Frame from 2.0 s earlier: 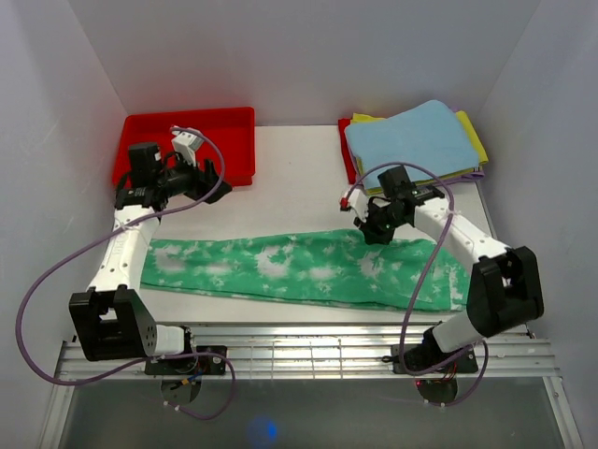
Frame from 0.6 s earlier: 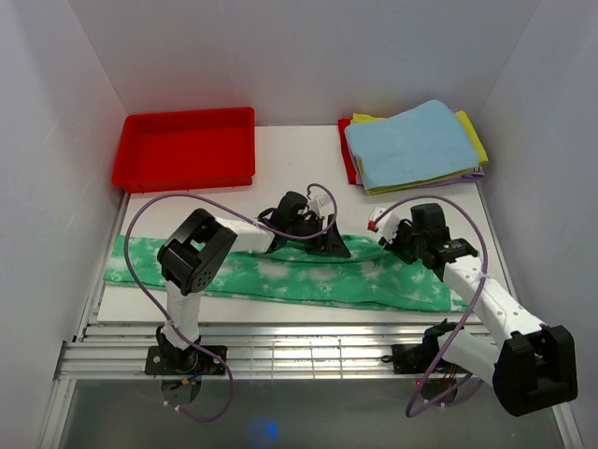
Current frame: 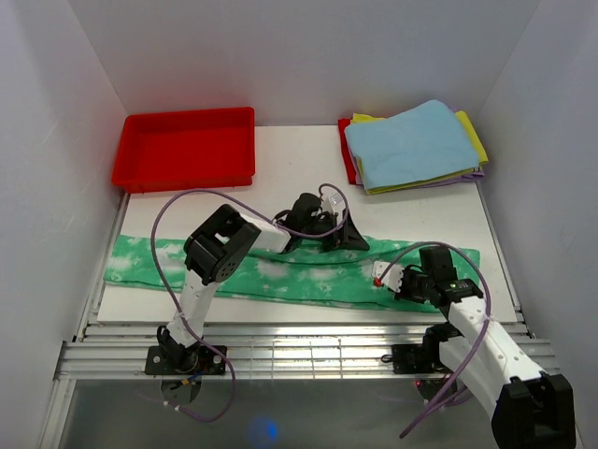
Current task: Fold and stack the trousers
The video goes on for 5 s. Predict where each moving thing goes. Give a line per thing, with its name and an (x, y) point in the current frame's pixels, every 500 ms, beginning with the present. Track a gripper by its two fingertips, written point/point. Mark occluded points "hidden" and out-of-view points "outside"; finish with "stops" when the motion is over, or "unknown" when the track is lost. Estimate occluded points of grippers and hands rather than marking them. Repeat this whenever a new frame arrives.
green tie-dye trousers: (306, 269) (306, 269) (309, 268) (312, 266) (316, 265) stops
robot's left gripper: (356, 256)/(370, 249) (367, 238)/(379, 230) (363, 196)/(372, 192) (285, 177)/(302, 182) (190, 238)/(206, 233) (158, 250)/(174, 246) (225, 263)/(232, 274) (251, 275)/(253, 287) (254, 279)/(256, 293) (256, 282)/(257, 287) (252, 293)/(252, 293)
robot's right gripper: (402, 287)/(402, 286) (402, 287)/(402, 287) (403, 286)/(403, 286) (393, 274)/(396, 256) (368, 298)/(374, 286) (372, 274)/(378, 264) (300, 226)/(302, 221) (298, 242)/(301, 238) stops

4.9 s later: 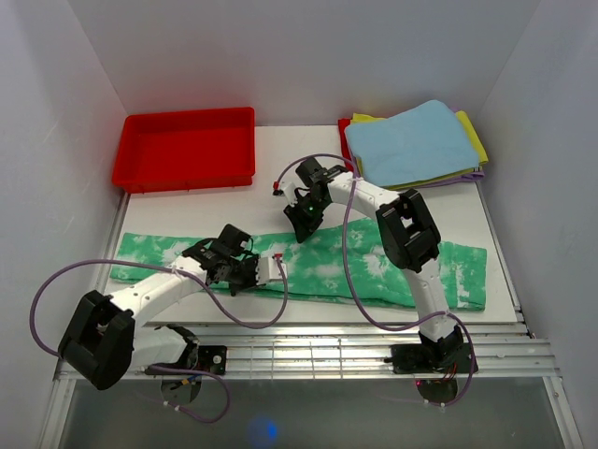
green tie-dye trousers: (320, 265) (318, 265) (320, 264) (324, 264) (335, 262) stops
robot's left gripper: (255, 287)/(255, 287) (253, 291)/(253, 304) (210, 245)/(220, 253) (197, 269)/(214, 275) (199, 230)/(211, 250) (213, 241)/(218, 263) (210, 239)/(218, 263) (169, 203)/(191, 218) (123, 261)/(143, 254) (143, 255)/(151, 251) (143, 253)/(143, 253)
robot's right gripper: (298, 242)/(300, 239) (296, 244)/(300, 238) (334, 263)/(347, 244) (369, 274)/(383, 263) (389, 275)/(401, 260) (406, 294)/(417, 275) (405, 293)/(417, 275) (396, 271)/(410, 253) (415, 267)/(434, 253) (420, 277)/(438, 264) (419, 279)/(437, 266)

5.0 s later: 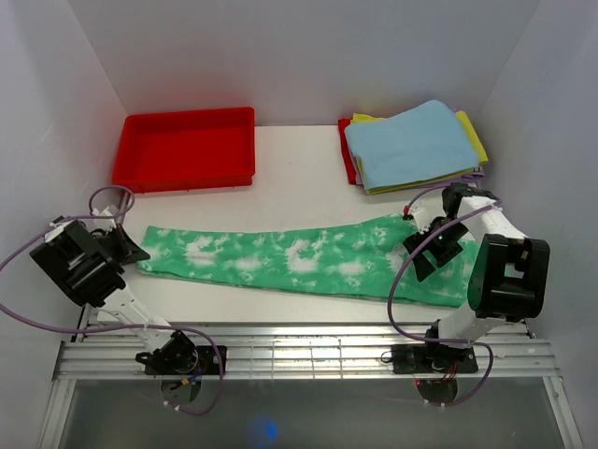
green tie-dye trousers: (335, 261) (294, 255) (318, 256) (329, 257) (339, 258) (341, 258) (340, 258) (336, 258) (336, 258) (335, 258) (332, 259)
robot's left gripper: (148, 256)/(148, 256) (102, 225)/(102, 225) (205, 201)/(205, 201) (278, 223)/(278, 223) (302, 238)/(302, 238) (311, 251)/(311, 251) (307, 249)/(329, 248) (222, 203)/(241, 206) (181, 232)/(203, 244) (194, 259)/(209, 283) (204, 249)/(219, 274)
robot's right gripper: (419, 279)/(438, 266) (416, 278)/(434, 266) (415, 282)/(434, 271) (414, 283)/(433, 273) (414, 283)/(433, 273) (413, 283)/(433, 273) (404, 263)/(422, 253) (342, 237)/(356, 228) (318, 245)/(334, 245) (310, 257)/(323, 260) (308, 255)/(315, 259)

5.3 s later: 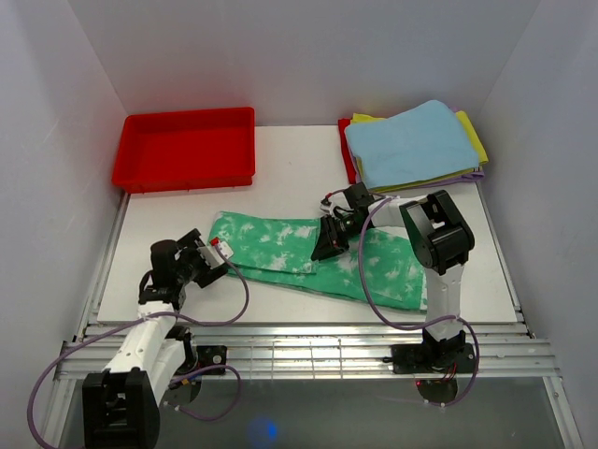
robot's left gripper: (197, 239)/(215, 263) (198, 233)/(216, 257) (199, 238)/(217, 262) (199, 234)/(216, 256) (200, 227)/(217, 250) (205, 238)/(220, 262) (206, 229)/(220, 253) (204, 227)/(215, 250) (195, 228)/(205, 252) (219, 265)/(220, 294) (213, 222)/(223, 244)
robot's right gripper: (311, 258)/(313, 259) (311, 259)/(312, 259) (307, 255)/(309, 257) (310, 258)/(310, 258) (310, 258)/(311, 258) (310, 258)/(310, 258) (310, 258)/(310, 258) (310, 259)/(311, 259) (309, 259)/(309, 259) (310, 260)/(310, 261) (310, 249)/(325, 249)

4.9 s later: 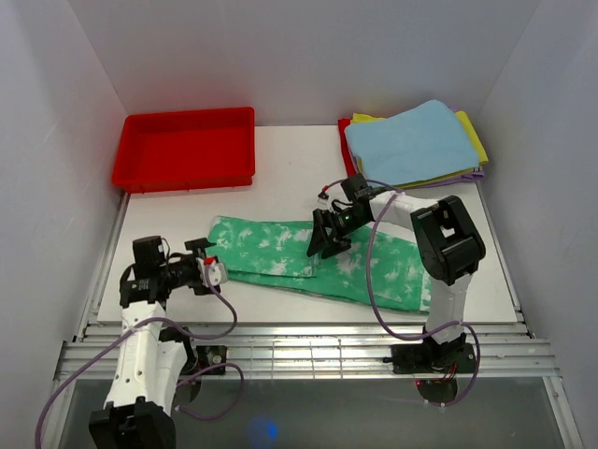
green tie-dye trousers: (330, 260) (329, 260) (328, 258) (328, 255) (328, 255) (328, 255) (327, 255) (327, 255) (324, 254) (319, 253) (306, 250)
robot's left gripper: (217, 245)/(225, 274) (228, 231)/(234, 233) (221, 252)/(226, 244) (211, 256)/(217, 250) (212, 252)/(217, 245) (220, 228)/(223, 223) (199, 218)/(208, 213) (192, 253)/(202, 248) (204, 248)/(206, 246) (196, 238)/(196, 238) (184, 231)/(184, 231)
robot's right gripper: (307, 254)/(321, 256) (319, 258)/(331, 255) (331, 265)/(342, 262) (316, 235)/(323, 229) (302, 256)/(307, 253) (302, 256)/(307, 253) (306, 251)/(314, 245) (392, 229)/(403, 227) (427, 260)/(441, 266) (424, 265)/(441, 272) (419, 263)/(432, 269)

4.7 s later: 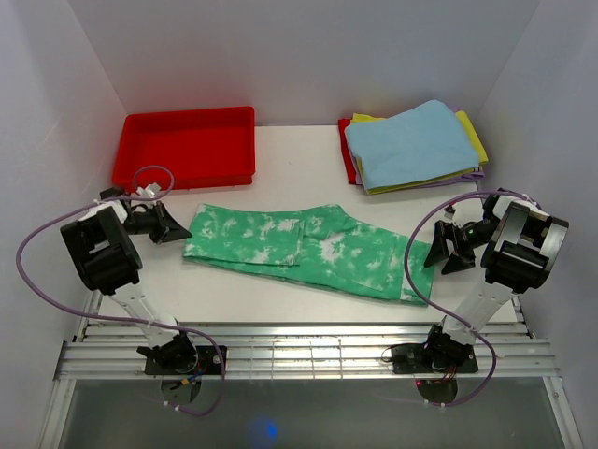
green tie-dye trousers: (311, 250) (305, 247) (302, 241) (312, 241) (323, 242) (328, 246) stops
robot's left gripper: (190, 234)/(190, 234) (183, 229)/(183, 229) (208, 190)/(208, 190) (276, 193)/(276, 193) (341, 219)/(341, 219) (374, 237)/(374, 237) (387, 246)/(387, 246) (388, 255)/(395, 256) (321, 208)/(341, 209) (292, 236)/(300, 238) (298, 244)/(302, 244)
robot's right gripper: (425, 265)/(442, 272) (414, 265)/(423, 268) (407, 259)/(407, 259) (397, 252)/(397, 252) (392, 250)/(392, 251) (388, 251)/(388, 251) (386, 253)/(386, 253) (388, 253)/(388, 253) (410, 209)/(420, 209) (388, 238)/(401, 241) (388, 254)/(389, 254)

